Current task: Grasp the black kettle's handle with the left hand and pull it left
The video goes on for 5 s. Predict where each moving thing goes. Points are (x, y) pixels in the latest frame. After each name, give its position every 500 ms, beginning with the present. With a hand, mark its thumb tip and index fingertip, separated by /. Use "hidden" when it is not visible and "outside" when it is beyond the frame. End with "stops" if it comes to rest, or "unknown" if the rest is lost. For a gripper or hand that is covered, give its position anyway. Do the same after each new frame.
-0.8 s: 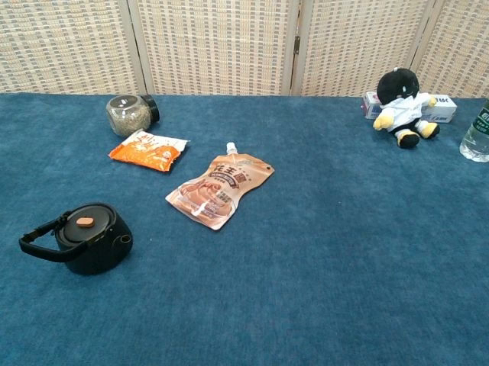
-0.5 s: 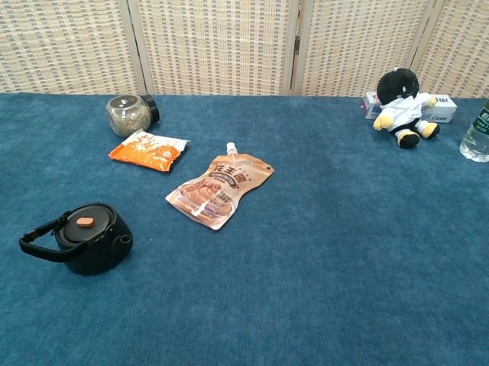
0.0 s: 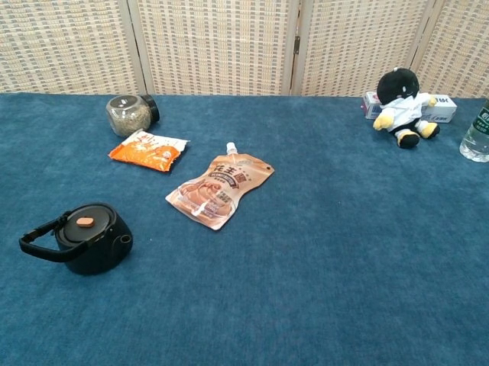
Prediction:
black kettle: (87, 239) (87, 239) (87, 239) (86, 234) (86, 224) stops
left robot hand: outside outside (48, 233)/(101, 156) (68, 253)/(127, 173) (59, 249)/(122, 174) (44, 241)/(97, 176) (27, 247)/(66, 202) (26, 255)/(54, 217) (30, 259)/(56, 223) (31, 269)/(49, 232) (34, 281)/(48, 249)

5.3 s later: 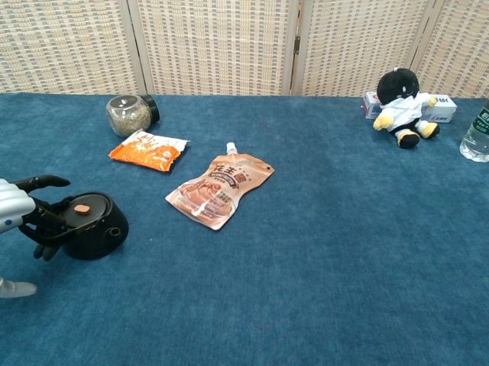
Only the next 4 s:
black kettle: (86, 225) (82, 231) (66, 251) (54, 230) (43, 213) (40, 205) (37, 205) (33, 202) (28, 197)
left robot hand: (34, 289)/(46, 259) (45, 279)/(24, 251) (66, 252)/(9, 213) (70, 204)/(4, 188) (45, 133)/(2, 172) (42, 137)/(0, 164) (45, 150)/(0, 166) (43, 157)/(1, 163) (40, 158)/(0, 163)

